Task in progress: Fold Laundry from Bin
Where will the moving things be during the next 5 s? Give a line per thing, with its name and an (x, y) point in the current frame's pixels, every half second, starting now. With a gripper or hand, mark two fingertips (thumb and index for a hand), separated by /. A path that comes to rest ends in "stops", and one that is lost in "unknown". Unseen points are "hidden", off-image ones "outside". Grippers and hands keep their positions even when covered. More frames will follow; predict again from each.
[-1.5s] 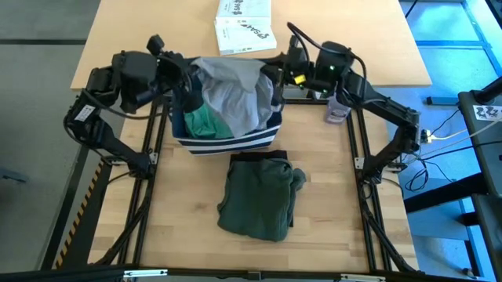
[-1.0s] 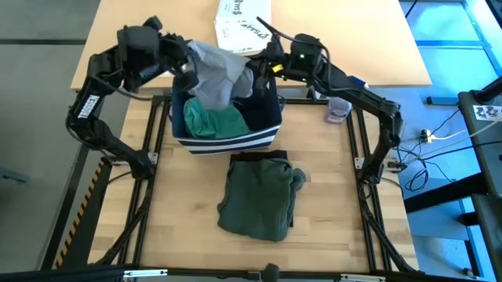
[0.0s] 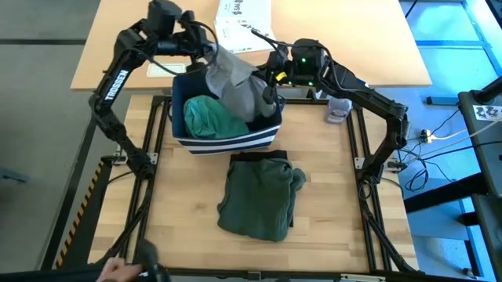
gray garment: (238, 86) (234, 93) (231, 99) (226, 106) (217, 114) (223, 120) stops
human hand: (141, 268)/(119, 259) (143, 260)/(122, 251) (145, 252)/(124, 243) (146, 252)/(126, 247) (145, 265)/(128, 268) outside outside outside outside outside outside
robot's left gripper: (213, 46)/(213, 47) (234, 47)/(234, 47) (240, 46)/(240, 46) (207, 67)/(206, 70) (202, 73)/(201, 77) (210, 79)/(208, 88) (228, 96)/(226, 105) (227, 102)/(231, 107) (221, 110)/(226, 116) (219, 107)/(224, 112) (222, 111)/(226, 116)
robot's right gripper: (250, 71)/(250, 71) (250, 82)/(250, 82) (241, 100)/(241, 100) (225, 129)/(225, 128) (219, 138)/(218, 127) (227, 125)/(226, 114) (253, 95)/(255, 83) (258, 99)/(260, 87) stops

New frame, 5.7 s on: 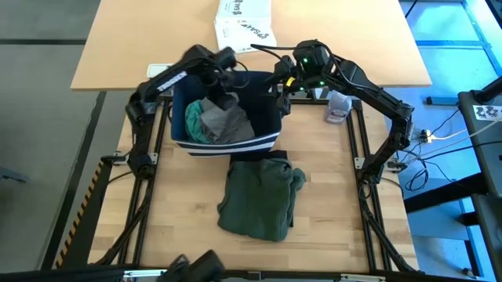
robot's left gripper: (222, 109)/(222, 109) (205, 100)/(205, 100) (186, 109)/(191, 112) (209, 106)/(214, 110) (219, 98)/(224, 103) (222, 103)/(226, 109) (212, 108)/(212, 108) (192, 99)/(192, 99) (189, 98)/(191, 100) (212, 106)/(214, 110) (224, 110)/(227, 114)
robot's right gripper: (261, 97)/(262, 85) (257, 98)/(258, 86) (255, 101)/(256, 89) (255, 100)/(256, 88) (256, 101)/(257, 90) (255, 101)/(257, 90) (255, 101)/(257, 90) (251, 98)/(253, 86) (242, 112)/(243, 102) (242, 110)/(243, 104) (262, 84)/(262, 83)

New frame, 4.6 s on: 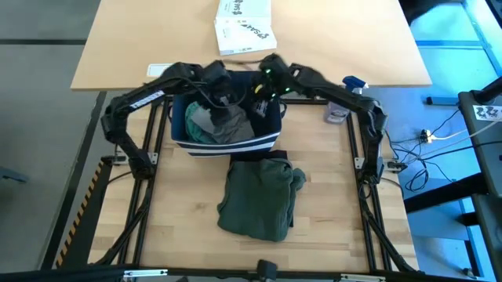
robot's left gripper: (219, 108)/(221, 112) (219, 110)/(221, 113) (201, 111)/(201, 111) (190, 126)/(190, 126) (197, 103)/(199, 105) (216, 96)/(216, 96) (223, 103)/(223, 103) (221, 104)/(221, 104) (220, 105)/(220, 105) (223, 107)/(223, 108) (229, 120)/(229, 120)
robot's right gripper: (246, 103)/(247, 99) (261, 86)/(262, 85) (260, 88)/(260, 87) (261, 88)/(261, 87) (270, 81)/(270, 79) (271, 90)/(271, 90) (267, 141)/(267, 141) (273, 154)/(273, 153) (273, 156)/(273, 155) (275, 157)/(274, 156) (277, 150)/(277, 150)

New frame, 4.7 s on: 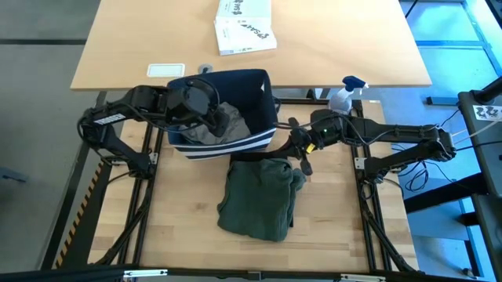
robot's left gripper: (223, 110)/(223, 110) (233, 143)/(233, 143) (226, 200)/(226, 200) (239, 218)/(235, 225) (245, 220)/(237, 235) (247, 221)/(240, 234) (249, 214)/(246, 224) (254, 218)/(254, 218) (253, 221)/(253, 222) (252, 219)/(252, 220) (253, 213)/(253, 214)
robot's right gripper: (274, 155)/(274, 155) (283, 147)/(283, 147) (289, 144)/(289, 143) (290, 144)/(290, 144) (291, 146)/(291, 146) (292, 146)/(292, 146) (292, 146)/(292, 146) (296, 147)/(296, 147) (312, 168)/(312, 168) (304, 214)/(304, 213) (292, 236)/(288, 219)

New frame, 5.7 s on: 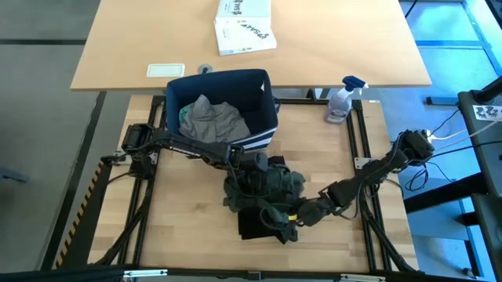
robot's left gripper: (256, 206)/(256, 206) (256, 206)/(256, 207) (252, 216)/(251, 219) (261, 212)/(259, 221) (264, 208)/(265, 221) (264, 210)/(264, 211) (261, 215)/(261, 215) (260, 215)/(260, 215) (260, 216)/(260, 216) stops
robot's right gripper: (267, 224)/(268, 205) (273, 217)/(273, 210) (275, 211)/(275, 210) (276, 212)/(276, 212) (274, 213)/(274, 213) (280, 213)/(280, 211) (307, 211)/(307, 199) (303, 207)/(304, 203) (303, 198)/(307, 197) (298, 199)/(302, 199) (291, 196)/(294, 198)

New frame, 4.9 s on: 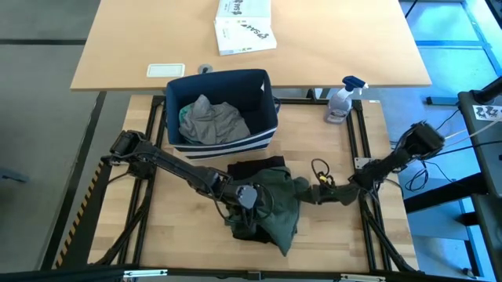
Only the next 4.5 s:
dark green garment: (268, 204) (265, 204) (265, 204) (265, 178) (258, 126) (234, 92) (230, 88) (233, 85) (231, 90) (231, 93)
human hand: outside outside outside outside outside outside outside (134, 266)/(115, 270) (137, 263)/(118, 262) (139, 262)/(120, 257)
robot's left gripper: (262, 219)/(262, 219) (262, 220)/(262, 220) (256, 225)/(256, 225) (244, 187)/(244, 188) (225, 122)/(225, 122) (200, 78)/(200, 79) (197, 65)/(197, 65) (208, 54)/(208, 55) (207, 60)/(207, 60) (207, 67)/(208, 68)
robot's right gripper: (293, 196)/(296, 198) (279, 195)/(283, 196) (282, 192)/(282, 192) (294, 164)/(294, 164) (297, 115)/(297, 115) (266, 98)/(266, 98) (253, 99)/(253, 99) (255, 95)/(255, 95) (247, 117)/(247, 117) (253, 131)/(254, 127)

